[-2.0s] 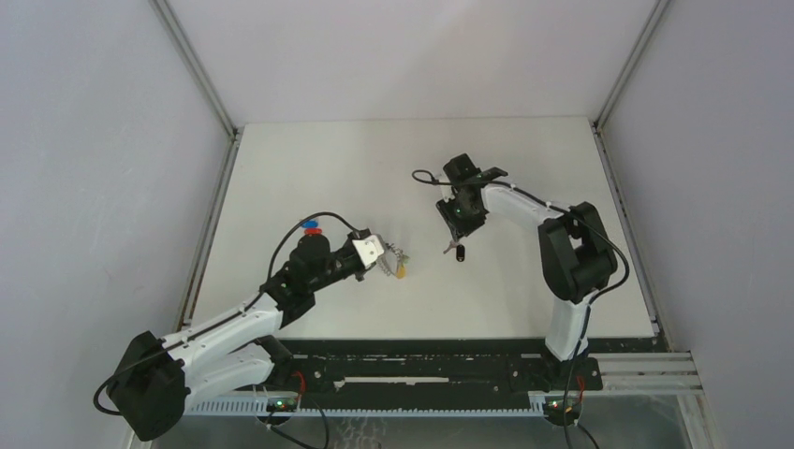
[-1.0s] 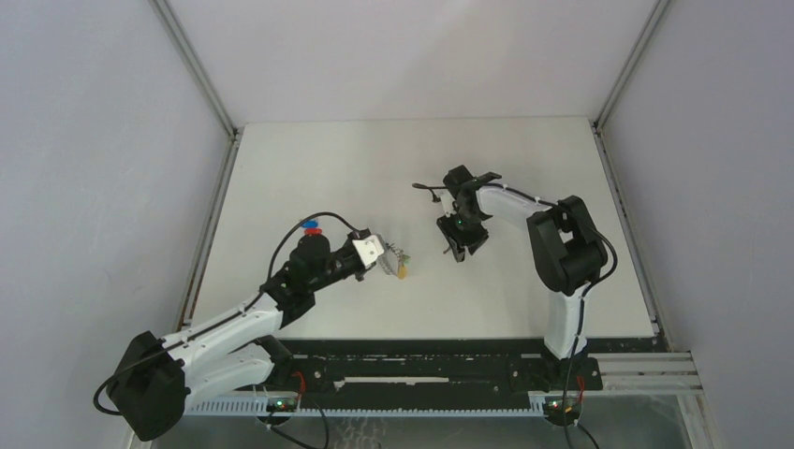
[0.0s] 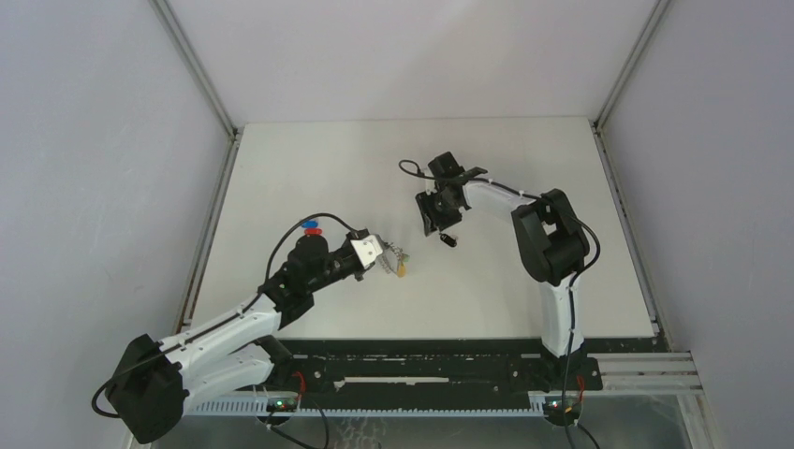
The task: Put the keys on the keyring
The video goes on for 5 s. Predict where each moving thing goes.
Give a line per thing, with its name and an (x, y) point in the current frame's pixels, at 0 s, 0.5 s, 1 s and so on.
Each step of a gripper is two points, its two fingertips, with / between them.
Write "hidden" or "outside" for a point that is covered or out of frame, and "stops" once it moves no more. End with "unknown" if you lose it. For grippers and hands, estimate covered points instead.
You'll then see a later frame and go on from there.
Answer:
key with black tag: (448, 239) (448, 239) (451, 238) (461, 238) (468, 239) hidden hidden hidden hidden hidden (475, 254)
robot's right gripper: (429, 232)/(441, 228) (446, 227)/(458, 223) (441, 237)/(453, 227) (464, 227)/(478, 220) (474, 239)/(487, 234) (459, 237)/(469, 233) (458, 239)/(467, 237) (460, 239)/(464, 238) (461, 237)/(461, 237) (458, 231)/(458, 231) (478, 256)/(478, 256)

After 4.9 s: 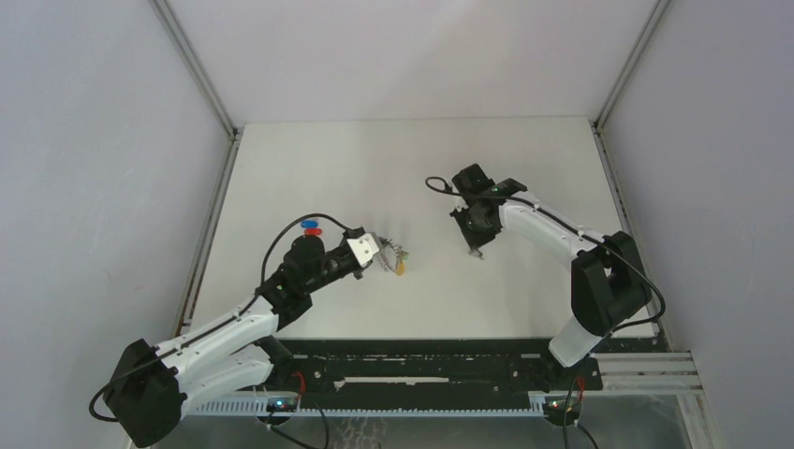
key with black tag: (475, 252) (475, 260) (463, 252) stops
robot's right gripper: (473, 247)/(474, 247) (470, 259)/(470, 259) (454, 246)/(455, 246) (448, 244)/(451, 242) (447, 238)/(453, 234) (448, 246)/(453, 243) stops

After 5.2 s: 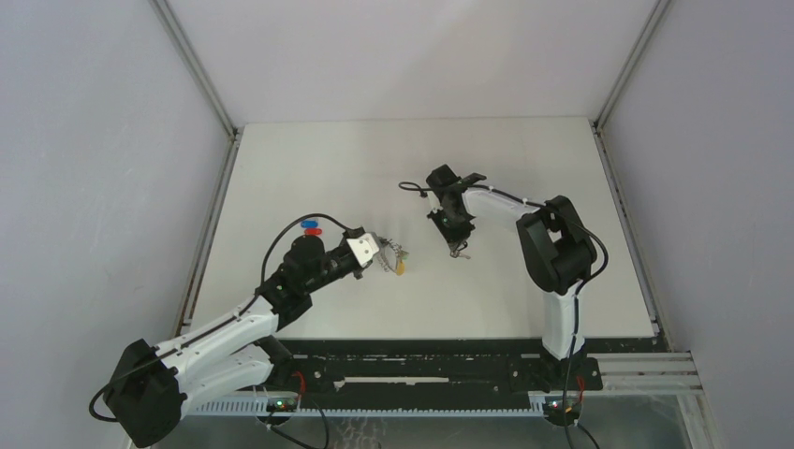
key with black tag: (459, 249) (463, 251) (446, 250) (428, 250) (412, 242) (404, 243) hidden hidden hidden hidden hidden
robot's right gripper: (452, 249)/(454, 248) (457, 251)/(457, 250) (450, 232)/(451, 231) (430, 244)/(430, 244) (409, 237)/(409, 237) (402, 247)/(402, 246) stops

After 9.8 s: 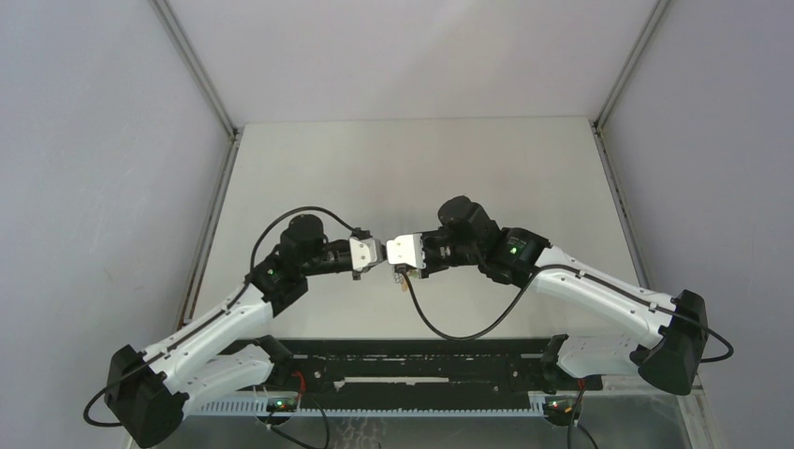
robot's right gripper: (405, 253)/(405, 252) (410, 255)/(409, 247) (412, 247)/(412, 240) (408, 248)/(408, 244) (408, 247)/(408, 247) (405, 252)/(405, 252) (402, 251)/(402, 251) (408, 247)/(408, 242) (416, 241)/(416, 232) (406, 245)/(406, 238) (407, 244)/(407, 239)

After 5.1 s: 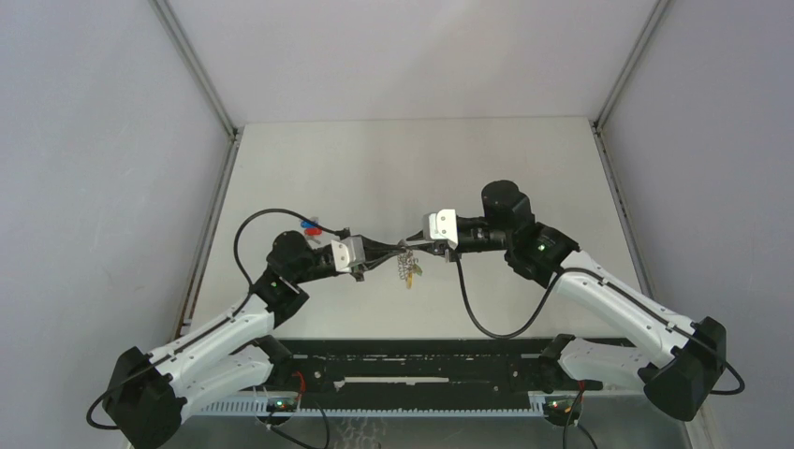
key with black tag: (409, 257) (409, 257) (410, 257) (411, 258) (419, 247) (425, 253) (426, 255) (424, 257) (420, 258) (419, 255) (419, 249)
keyring with yellow-tagged keys: (407, 264) (407, 264) (408, 265) (409, 267) (415, 254) (423, 258) (426, 260) (423, 263) (417, 265) (418, 260) (416, 253)
robot's left gripper: (405, 249)/(405, 249) (405, 249)/(405, 249) (405, 248)/(405, 248) (406, 252)/(406, 252) (403, 250)/(404, 256) (401, 239)/(404, 247) (412, 241)/(413, 249) (415, 247)/(415, 249) (416, 251)/(416, 251) (413, 241)/(413, 241) (409, 233)/(409, 233)
robot's right gripper: (407, 244)/(407, 239) (406, 246)/(406, 242) (407, 248)/(406, 244) (407, 248)/(407, 247) (413, 238)/(413, 237) (420, 243)/(420, 242) (420, 246)/(420, 245) (417, 248)/(417, 247) (415, 249)/(415, 249) (421, 245)/(422, 238) (423, 237)/(424, 228)

